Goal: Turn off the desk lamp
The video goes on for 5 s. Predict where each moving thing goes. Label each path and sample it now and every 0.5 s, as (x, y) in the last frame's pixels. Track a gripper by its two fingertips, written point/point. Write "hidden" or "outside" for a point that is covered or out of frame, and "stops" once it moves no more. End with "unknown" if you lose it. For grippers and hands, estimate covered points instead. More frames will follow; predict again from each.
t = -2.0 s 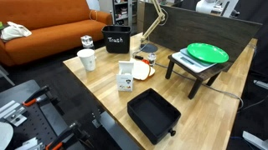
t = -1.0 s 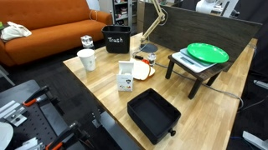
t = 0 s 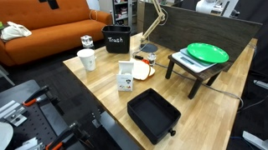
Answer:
gripper: (55, 9)/(43, 2) (57, 11)/(45, 4) (85, 19)/(72, 14) (95, 20)/(82, 16) (98, 22)/(84, 19) (117, 29)/(103, 28) (125, 30)/(111, 30) (125, 31)/(112, 31) (132, 36)/(119, 35) (141, 42)/(129, 40) (142, 43)/(130, 41)

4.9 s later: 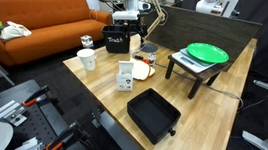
gripper: (142, 43)/(130, 41) (142, 43)/(130, 41) (147, 43)/(135, 42) (151, 48)/(139, 47) (149, 52)/(144, 52) (144, 52)/(144, 52) (142, 53)/(141, 53) (141, 55)/(140, 55) stops

